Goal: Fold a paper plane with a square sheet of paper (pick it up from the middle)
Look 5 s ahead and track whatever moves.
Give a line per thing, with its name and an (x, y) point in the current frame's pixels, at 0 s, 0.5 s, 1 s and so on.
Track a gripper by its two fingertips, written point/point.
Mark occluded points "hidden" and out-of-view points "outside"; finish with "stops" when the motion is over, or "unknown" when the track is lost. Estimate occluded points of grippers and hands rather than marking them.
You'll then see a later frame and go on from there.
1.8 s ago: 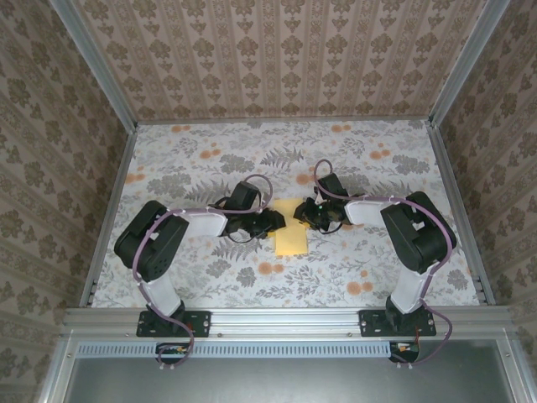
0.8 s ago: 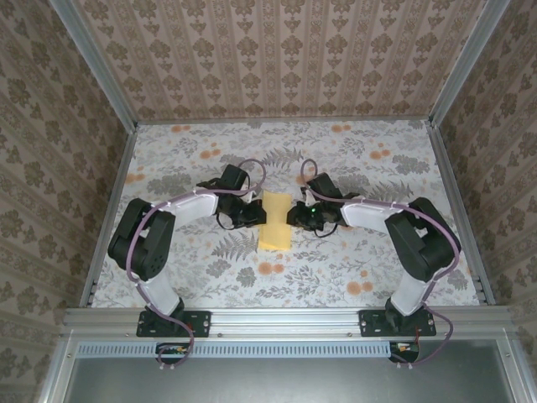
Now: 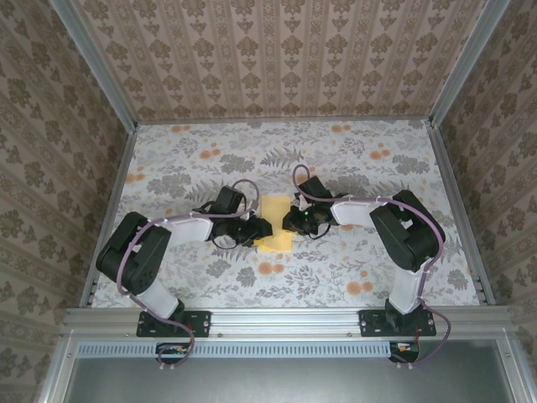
robot's left gripper: (267, 239)/(273, 235) (275, 232)/(281, 228) (275, 230)/(284, 224) (275, 230)/(285, 222) (275, 231)/(283, 225) (282, 227)/(287, 221) (282, 225)/(288, 220) (283, 224)/(288, 219) (283, 225)/(288, 219) (283, 225)/(288, 220) (276, 224)/(282, 220)
robot's right gripper: (284, 229)/(287, 230) (284, 229)/(287, 230) (283, 228)/(288, 230) (285, 225)/(292, 229) (288, 228)/(292, 229) (289, 229)/(291, 230) (289, 227)/(292, 228) (295, 219)/(302, 222) (292, 225)/(300, 227) (295, 227)/(295, 227) (293, 225)/(293, 225)

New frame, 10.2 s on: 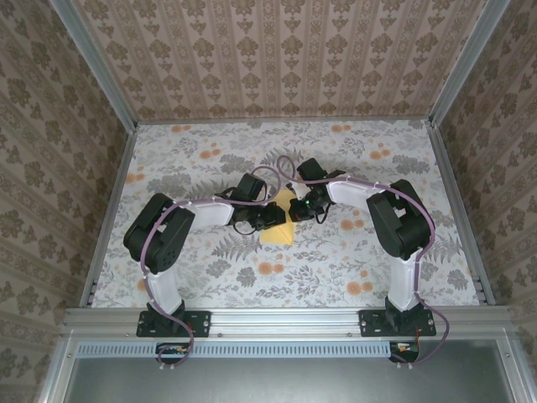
robot's right gripper: (293, 219)/(293, 219) (293, 219)/(293, 218) (293, 218)/(293, 218) (292, 218)/(293, 218) (292, 217)/(292, 217) (292, 216)/(292, 216) (292, 216)/(292, 216) (292, 216)/(292, 216) (292, 216)/(292, 216) (294, 212)/(301, 212) (286, 227)/(290, 228)

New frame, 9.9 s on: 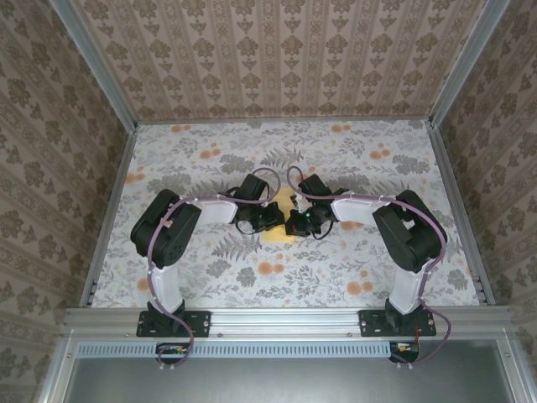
robot's left gripper: (282, 224)/(283, 224) (282, 224)/(283, 224) (281, 224)/(282, 224) (281, 224)/(282, 223) (282, 223)/(284, 222) (286, 222)/(288, 221) (285, 226)/(285, 226) (284, 226)/(285, 226) (281, 224)/(282, 223) (264, 213)/(266, 213) (261, 205)/(262, 204)

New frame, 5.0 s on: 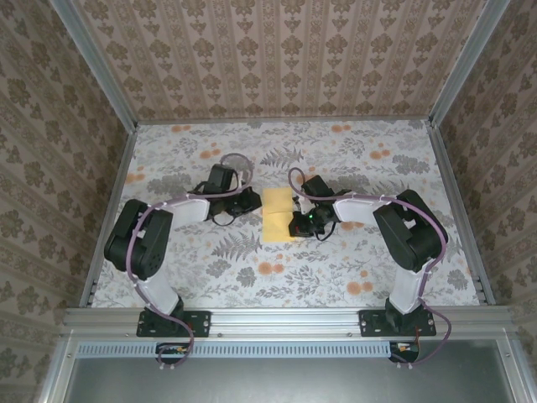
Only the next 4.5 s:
robot's left gripper: (260, 205)/(261, 204) (277, 218)/(277, 218) (276, 218)/(276, 218) (276, 218)/(276, 218) (276, 218)/(276, 217) (276, 218)/(276, 218) (275, 217)/(276, 217) (261, 205)/(271, 198) (265, 214)/(274, 207) (269, 219)/(277, 213)
robot's right gripper: (291, 236)/(292, 236) (292, 235)/(292, 235) (285, 226)/(285, 226) (283, 230)/(283, 230) (281, 228)/(281, 228) (292, 238)/(292, 238) (300, 239)/(301, 240) (289, 213)/(298, 216) (287, 212)/(289, 212) (292, 211)/(292, 211)

